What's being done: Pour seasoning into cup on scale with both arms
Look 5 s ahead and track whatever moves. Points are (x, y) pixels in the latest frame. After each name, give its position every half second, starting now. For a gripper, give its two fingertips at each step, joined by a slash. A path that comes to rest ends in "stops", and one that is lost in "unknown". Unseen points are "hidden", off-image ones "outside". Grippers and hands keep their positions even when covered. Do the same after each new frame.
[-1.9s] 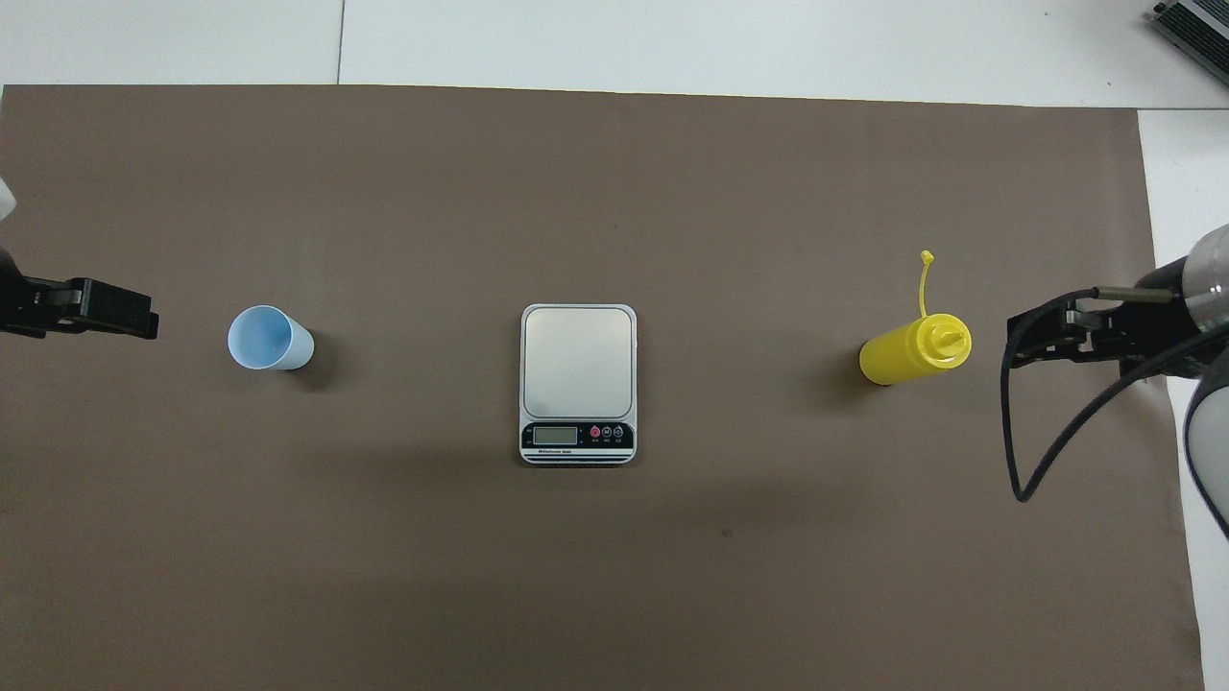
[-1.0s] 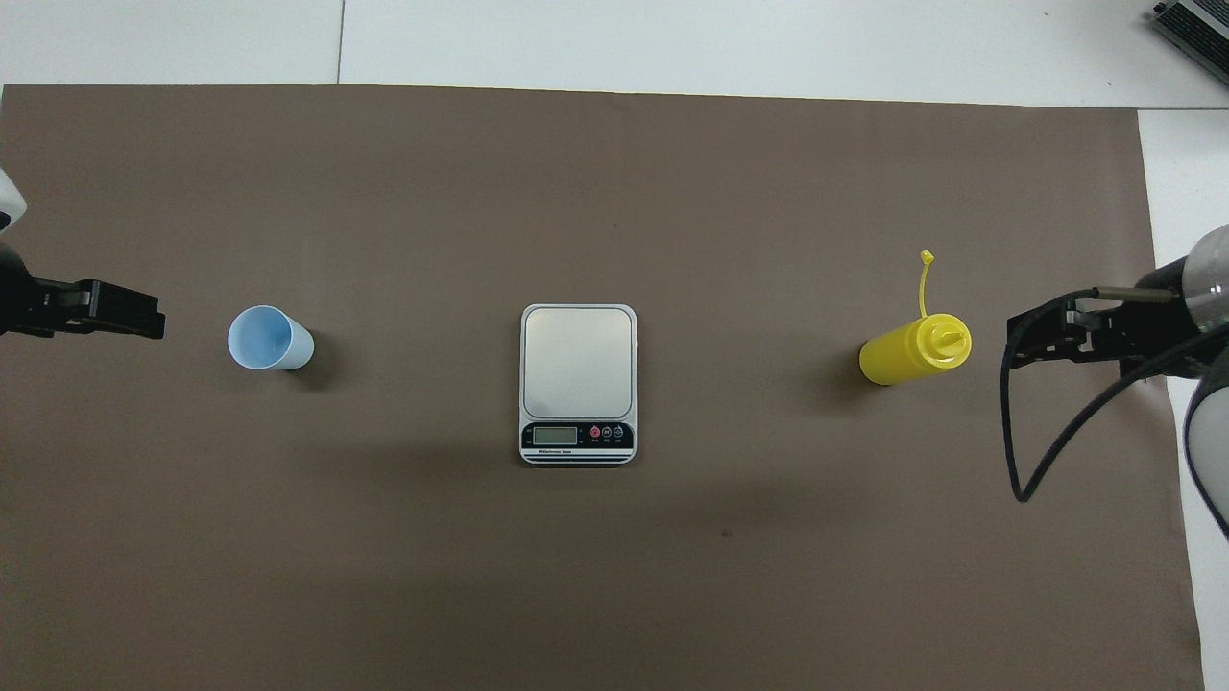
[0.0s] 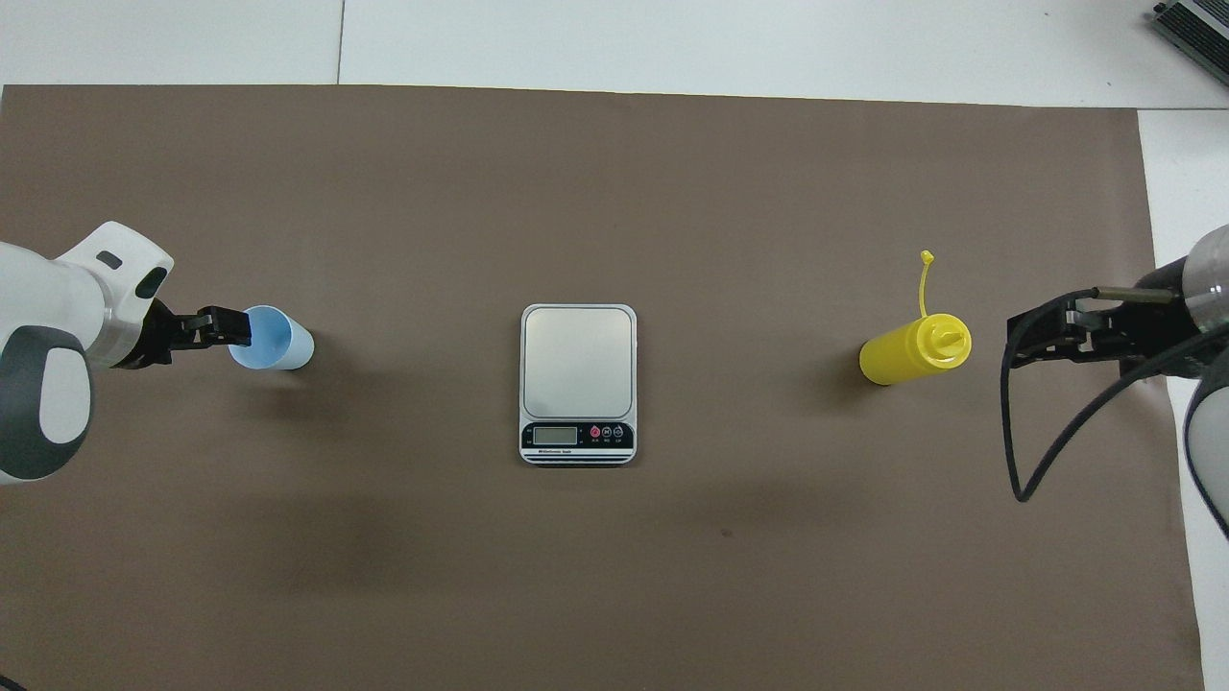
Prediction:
light blue cup: (271, 338) (271, 338) (272, 338) (273, 336) (274, 302) (385, 286) (509, 304) (562, 321) (572, 328) stops
left gripper: (246, 324)/(250, 336) (265, 328)/(264, 341) (276, 334)/(271, 344) (270, 334)/(264, 340) (262, 296)/(257, 306) (383, 276)/(377, 286) (519, 291)/(511, 299) (577, 309)/(571, 316) (590, 317)/(584, 325) (591, 320)/(585, 327) (597, 312)/(593, 325)
right gripper: (1008, 330)/(1010, 355) (1008, 330)/(1010, 355) (1008, 330)/(1010, 355) (1008, 330)/(1010, 355) (1008, 330)/(1010, 355) (1008, 330)/(1010, 355) (1008, 330)/(1010, 355) (1008, 330)/(1010, 355) (1008, 330)/(1010, 355) (1008, 330)/(1010, 355) (1059, 323)/(1054, 351)

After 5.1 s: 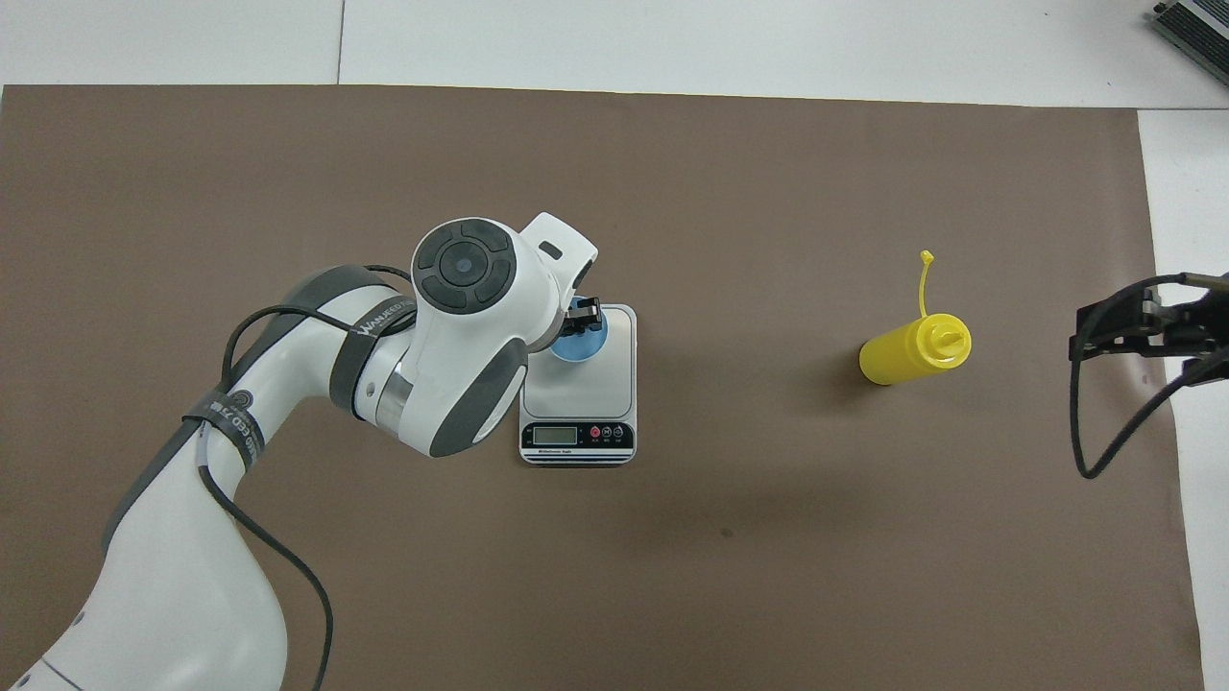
yellow squeeze bottle: (914, 349) (914, 349) (914, 349) (914, 349) (914, 349) (914, 349) (914, 349) (913, 352) (903, 340) (881, 308) (823, 284)
left gripper: (599, 309)/(595, 324) (495, 236)/(485, 253) (348, 246)/(342, 265) (202, 294)/(202, 311) (167, 303)/(171, 320) (155, 300)/(160, 317) (159, 318)/(165, 336) (158, 326)/(163, 343) stops
right gripper: (1077, 321)/(1070, 349) (1106, 319)/(1095, 349) (1111, 318)/(1101, 349) (1059, 281)/(1117, 351) (1029, 268)/(1077, 348) (995, 263)/(1029, 344) (929, 304)/(948, 380) (909, 321)/(926, 387) (897, 313)/(905, 369) (881, 281)/(877, 337) (824, 259)/(819, 313)

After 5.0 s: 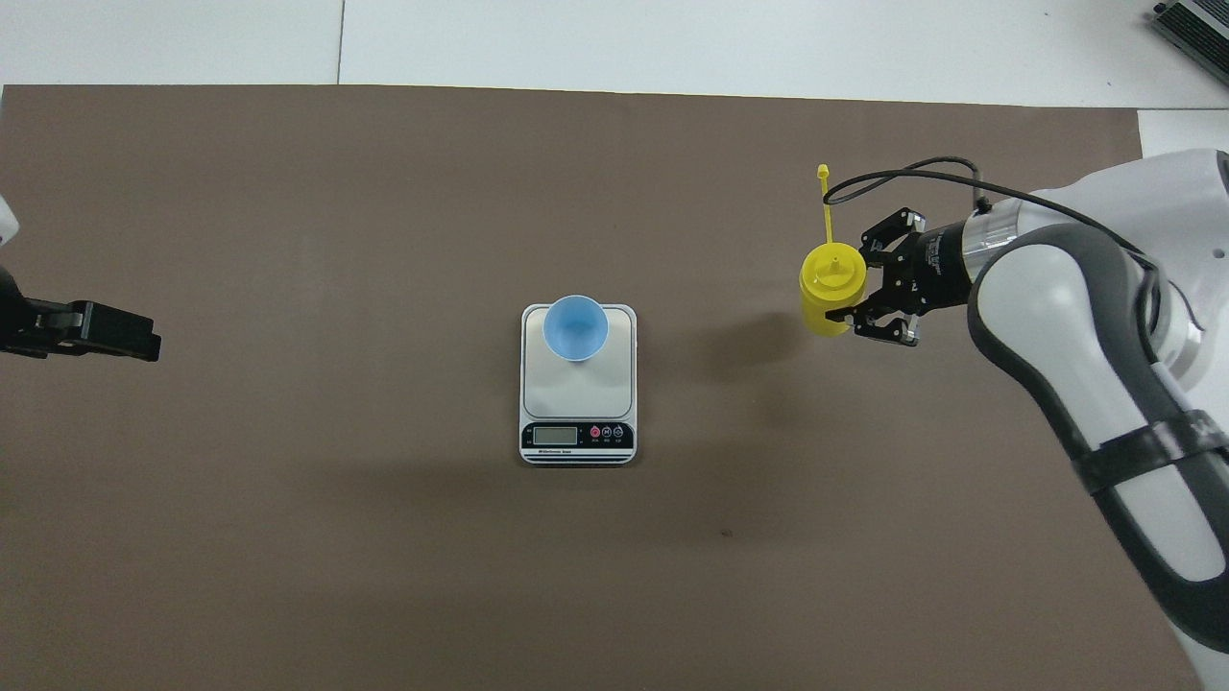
yellow squeeze bottle: (832, 286) (697, 261) (691, 263) (684, 243) (689, 226) (691, 221) (685, 217) (682, 217) (681, 216) (670, 203) (699, 198)
right gripper: (832, 261)/(828, 315) (703, 232)/(684, 286) (698, 234)/(691, 280) (659, 232)/(672, 265) (663, 217)/(678, 251) (664, 211)/(680, 247) (659, 207)/(678, 242) (657, 207)/(676, 242) (656, 207)/(675, 241) (649, 191)/(664, 226) (684, 177)/(687, 220)

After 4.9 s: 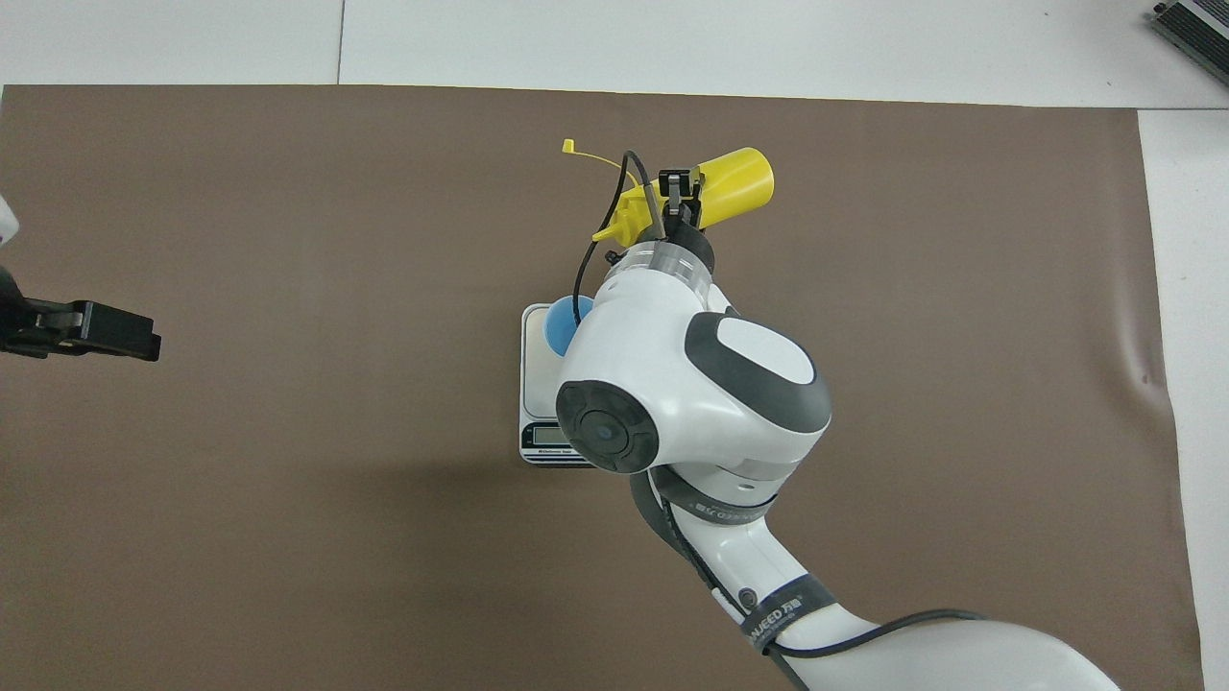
yellow squeeze bottle: (695, 198) (713, 202) (731, 206) (866, 285) (883, 317) (873, 348) (879, 356) stops
right gripper: (678, 177)/(684, 219) (710, 178)/(702, 224) (743, 179)/(722, 229) (868, 260)/(861, 313) (887, 292)/(879, 346) (879, 321)/(873, 375) (895, 318)/(901, 395) (930, 331)/(963, 404) (961, 323)/(1011, 391) (958, 329)/(1022, 373) (980, 287)/(992, 312)

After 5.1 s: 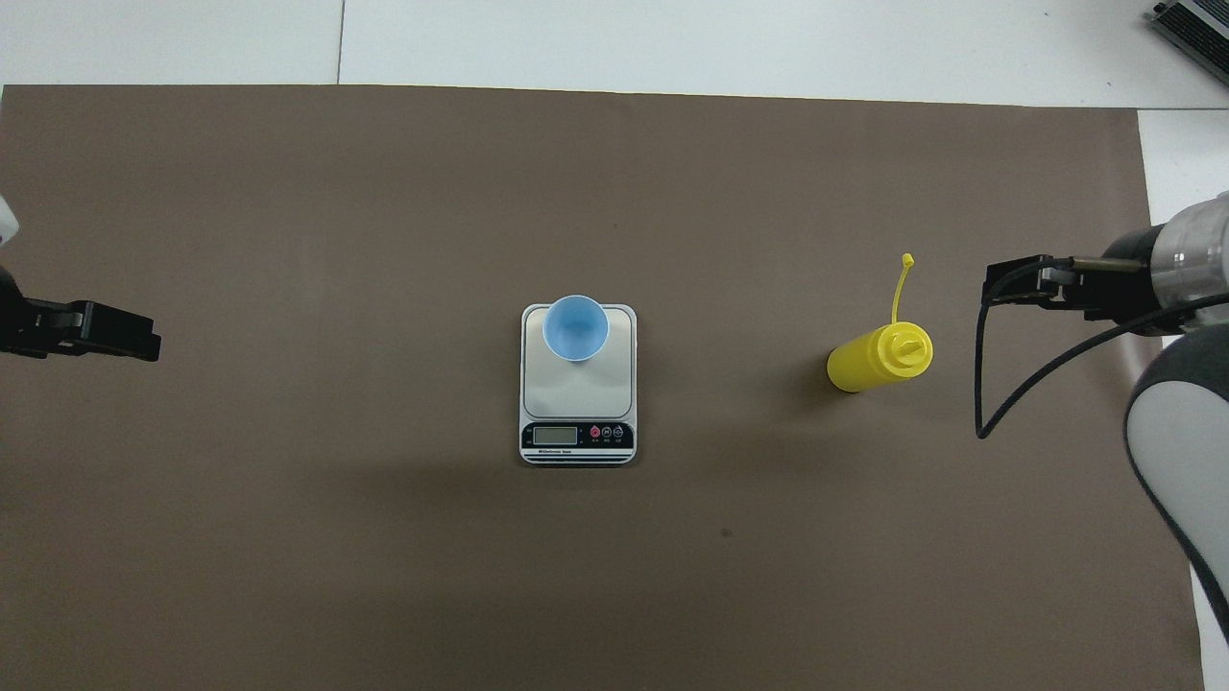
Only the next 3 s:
right gripper: (987, 274)/(983, 296) (1012, 259)/(1006, 280) (997, 263)/(993, 284) (993, 277)/(993, 300) (977, 288)/(979, 309) (977, 295)/(979, 316) (981, 301)/(983, 323)

